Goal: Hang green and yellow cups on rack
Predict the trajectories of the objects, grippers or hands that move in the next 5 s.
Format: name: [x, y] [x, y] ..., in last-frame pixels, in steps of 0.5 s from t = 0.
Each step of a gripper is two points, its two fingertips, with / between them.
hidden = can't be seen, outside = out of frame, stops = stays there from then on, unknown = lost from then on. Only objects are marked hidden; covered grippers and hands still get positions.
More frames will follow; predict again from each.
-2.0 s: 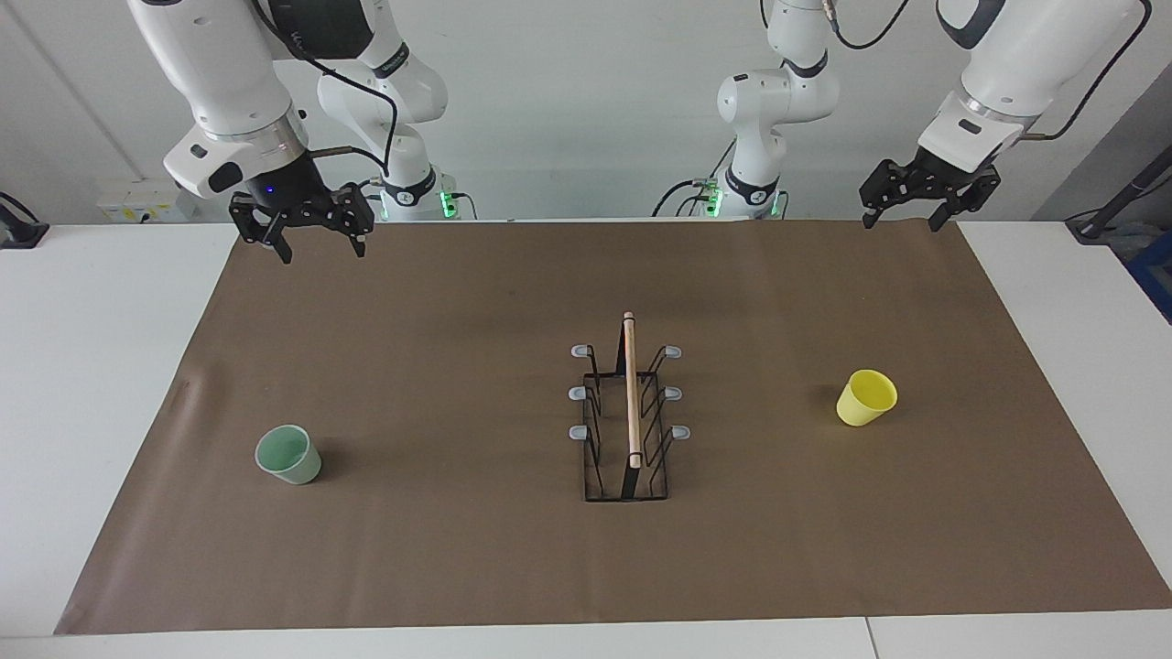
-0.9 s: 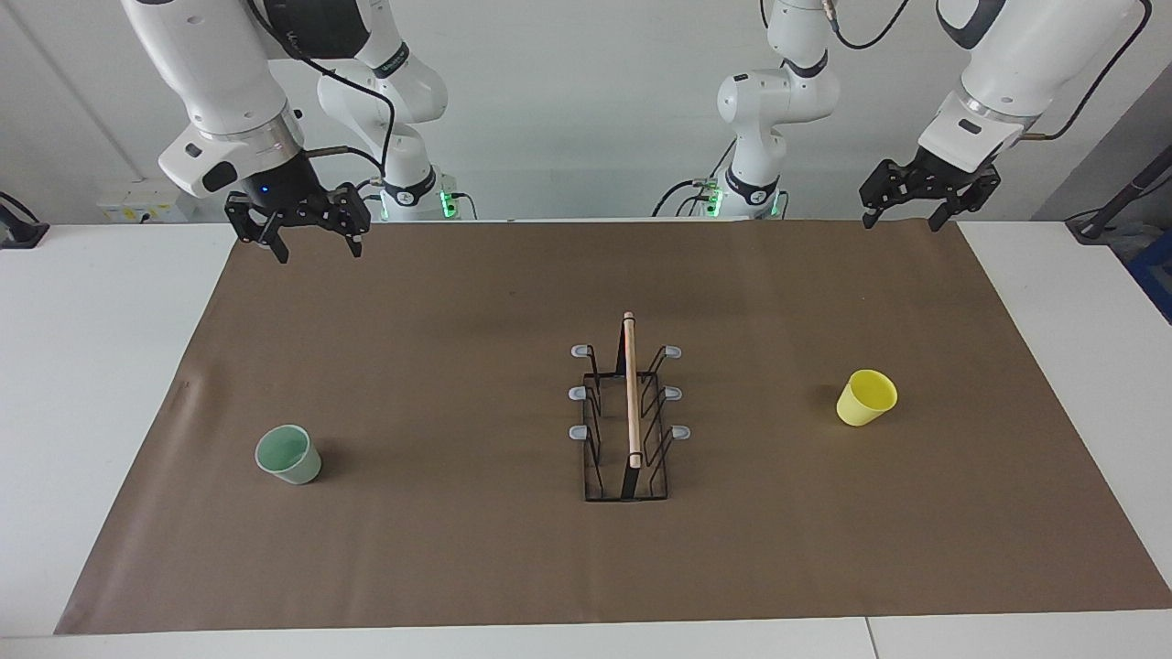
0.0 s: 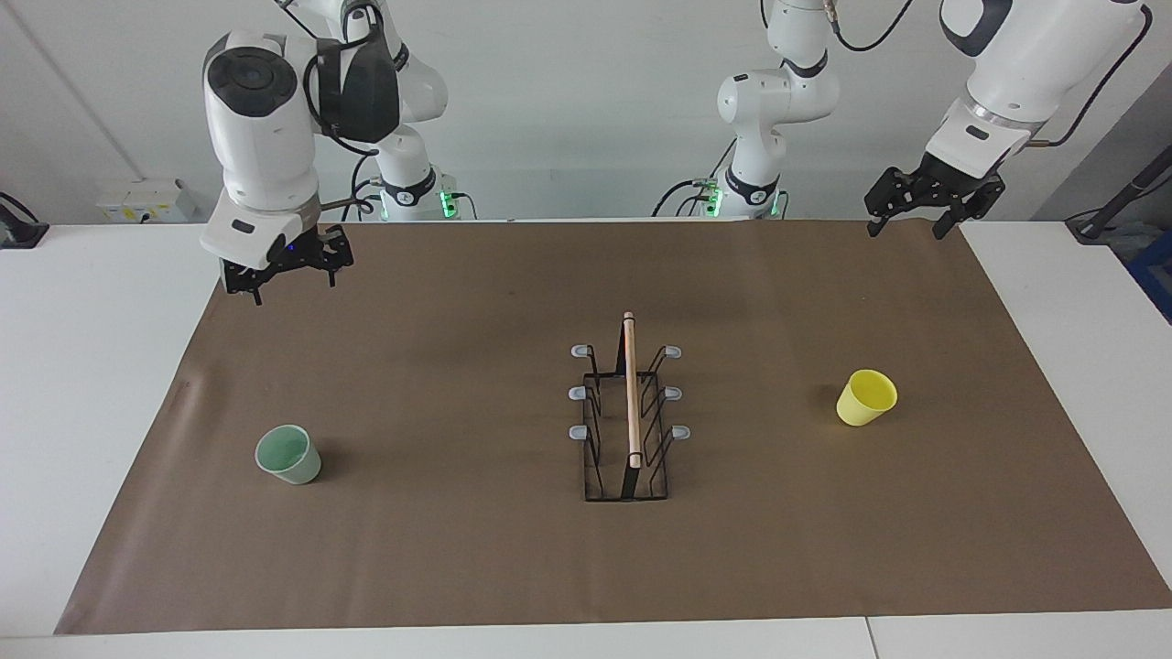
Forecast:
green cup: [287, 454] [287, 454] [287, 454] [287, 454] [287, 454] [287, 454] [284, 453] [275, 449] [266, 450] stops
robot's left gripper: [876, 231]/[937, 233] [912, 276]/[965, 271] [946, 359]/[988, 345] [949, 376]/[954, 350] [964, 371]/[933, 333] [927, 363]/[886, 332] [909, 389]/[863, 359] [909, 393]/[863, 364] [908, 400]/[862, 371] [896, 413]/[849, 384] [886, 422]/[838, 394]
robot's right gripper: [258, 298]/[325, 282] [265, 366]/[313, 333] [284, 405]/[306, 364] [332, 443]/[332, 400] [336, 461]/[330, 419] [328, 464]/[321, 423] [314, 467]/[303, 427] [295, 471]/[282, 431] [283, 472]/[270, 444] stops

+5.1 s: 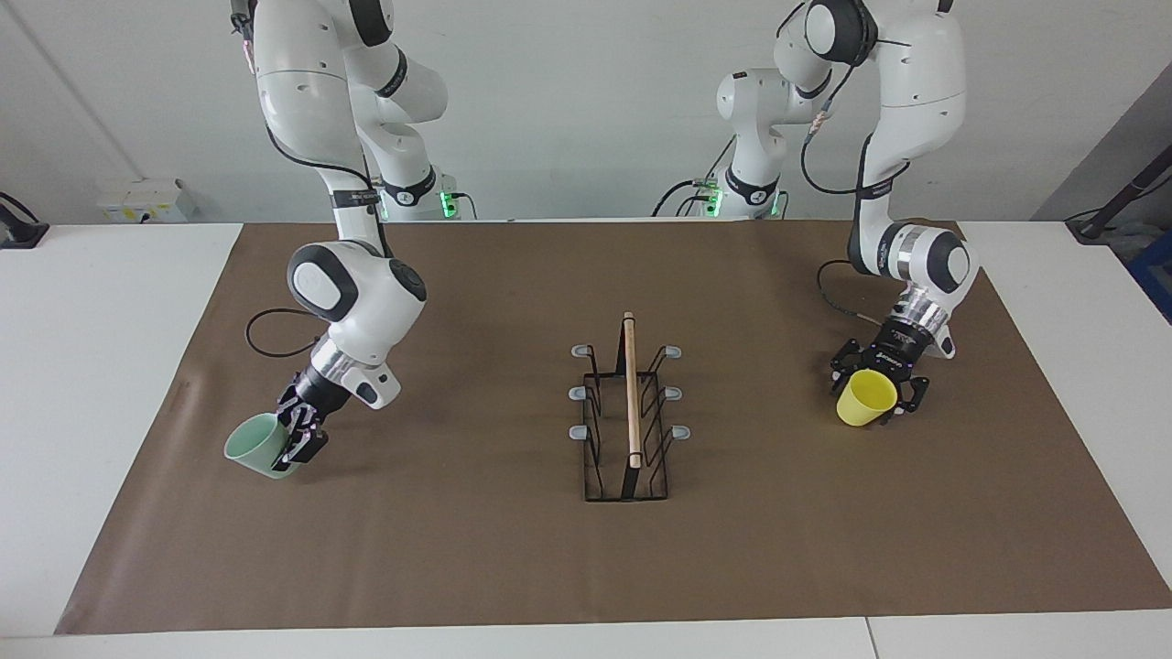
green cup: [260, 445] [296, 422] [348, 393] [394, 363] [442, 352] [502, 342] [538, 339] [562, 339] [572, 341] [575, 345] [577, 351]
yellow cup: [866, 397] [867, 397] [873, 397] [896, 392] [927, 381] [950, 373] [968, 357] [958, 337] [925, 323] [910, 319] [902, 317]
robot's left gripper: [884, 424]/[836, 396] [871, 428]/[837, 409] [880, 432]/[846, 413] [897, 426]/[869, 405] [941, 416]/[924, 396] [960, 405]/[958, 386] [973, 394]/[979, 372] [964, 366]/[974, 340] [928, 357]/[938, 326] [913, 352]/[924, 321] [911, 350]/[921, 320]
robot's right gripper: [277, 467]/[272, 437] [308, 440]/[316, 411] [339, 412]/[366, 384] [378, 376]/[415, 348] [436, 372]/[474, 340] [498, 359]/[538, 327] [513, 364]/[550, 335] [555, 354]/[588, 326] [560, 360]/[594, 333] [563, 361]/[597, 333] [564, 370]/[597, 343]

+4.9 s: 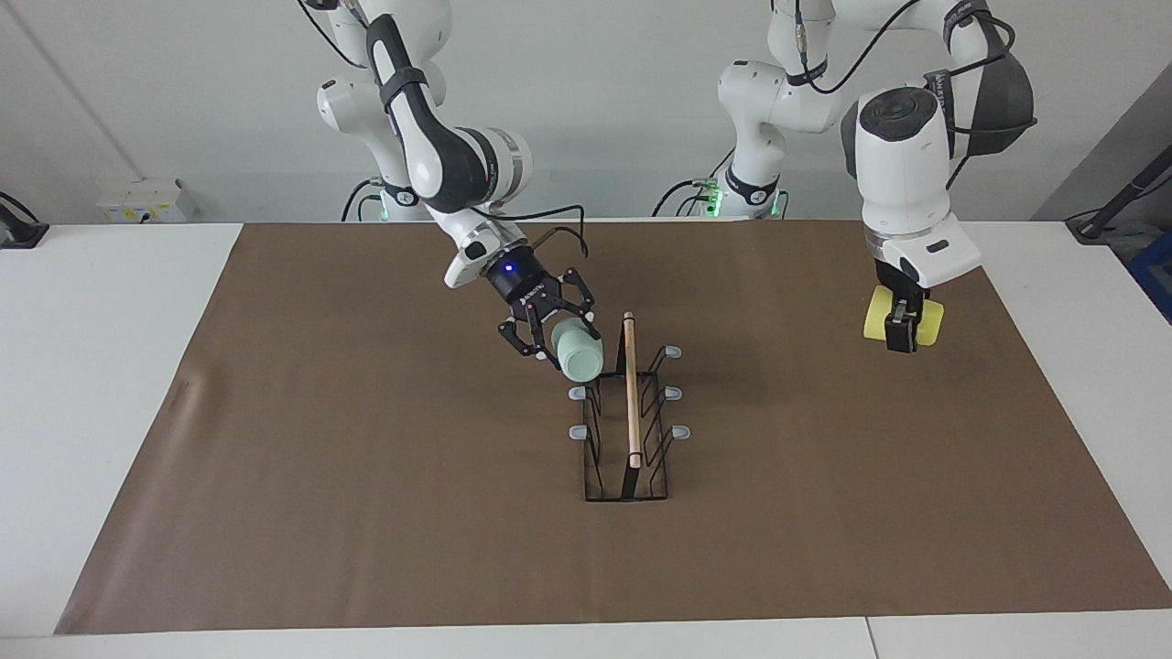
yellow cup: [903, 317] [901, 316] [893, 315] [853, 316] [788, 313] [752, 313] [744, 318] [720, 333] [699, 335] [688, 332] [685, 334]
robot's left gripper: [911, 350]/[922, 320] [909, 350]/[920, 319] [910, 347]/[917, 315] [857, 348]/[862, 317] [803, 343]/[811, 314] [761, 342]/[775, 314] [751, 349]/[766, 321] [723, 362]/[739, 335] [713, 373]/[726, 344] [695, 362]/[709, 334] [693, 365]/[707, 337]
robot's right gripper: [564, 367]/[597, 340] [567, 370]/[600, 344] [574, 367]/[604, 340] [565, 371]/[593, 344] [558, 372]/[596, 337] [544, 374]/[584, 341] [511, 377]/[554, 349] [451, 399]/[497, 374] [385, 425]/[428, 400] [320, 427]/[349, 391] [272, 390]/[297, 343]

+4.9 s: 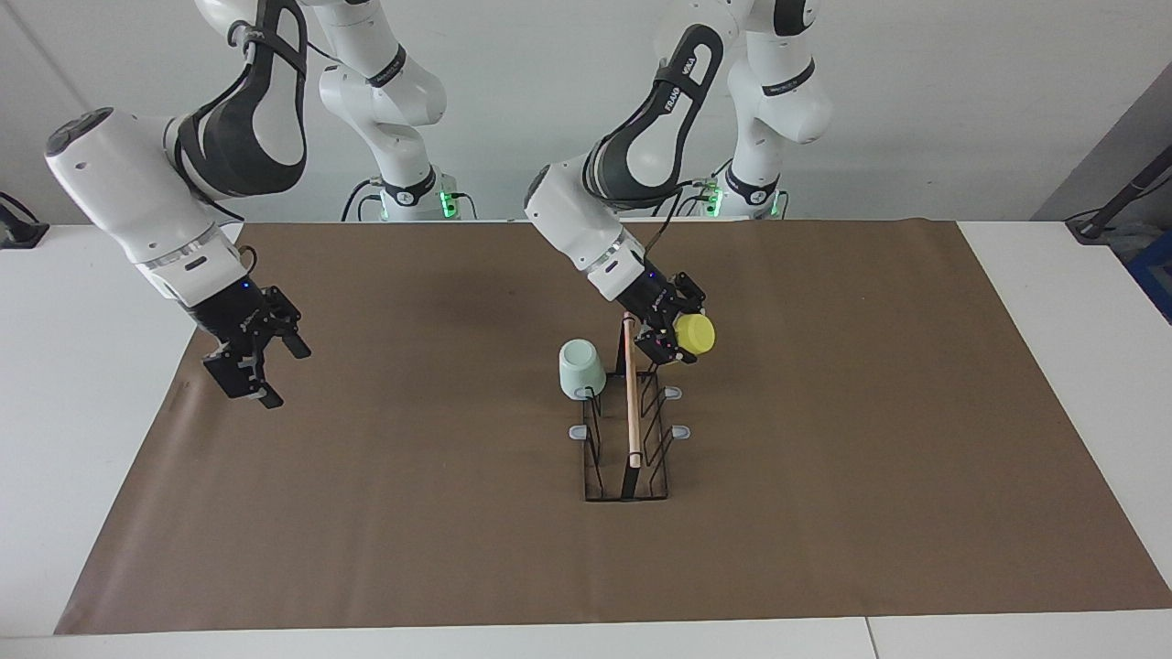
yellow cup: [687, 333] [680, 336] [662, 368] stops
robot's left gripper: [695, 364]/[709, 337] [689, 367]/[702, 340] [681, 369]/[700, 330] [701, 371]/[721, 331] [785, 391]/[802, 351] [863, 403]/[886, 366] [915, 357]/[952, 332] [869, 280]/[927, 276] [846, 220]/[908, 222] [862, 213]/[925, 214] [862, 210]/[925, 212]
robot's right gripper: [277, 402]/[303, 356] [283, 352]/[314, 303] [275, 304]/[324, 262] [302, 243]/[364, 222] [345, 223]/[406, 214] [315, 227]/[376, 222] [279, 237]/[345, 235] stops

